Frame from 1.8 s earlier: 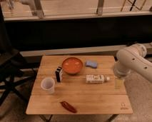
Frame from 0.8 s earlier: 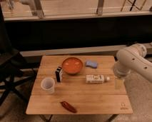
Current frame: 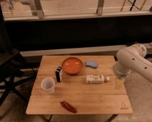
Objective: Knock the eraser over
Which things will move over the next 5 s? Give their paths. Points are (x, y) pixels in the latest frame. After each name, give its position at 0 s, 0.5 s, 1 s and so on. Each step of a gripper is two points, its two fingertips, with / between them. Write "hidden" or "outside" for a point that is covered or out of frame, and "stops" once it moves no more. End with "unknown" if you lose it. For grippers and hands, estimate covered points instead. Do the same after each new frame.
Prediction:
robot's right gripper: (117, 88)/(112, 71) (117, 88)/(112, 71) (112, 87)/(107, 70) (108, 86)/(102, 69) (99, 85)/(93, 69) (96, 85)/(88, 70) (90, 85)/(83, 70) (88, 85)/(80, 71) (86, 86)/(78, 73) (85, 86)/(77, 73) (85, 86)/(76, 73)

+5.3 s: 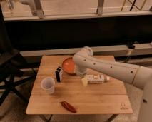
robot's right gripper: (84, 86)/(75, 73) (84, 86)/(75, 74) (83, 86)/(74, 74) (83, 86)/(74, 74) (83, 86)/(74, 74) (83, 85)/(73, 74) (83, 85)/(73, 74) stops

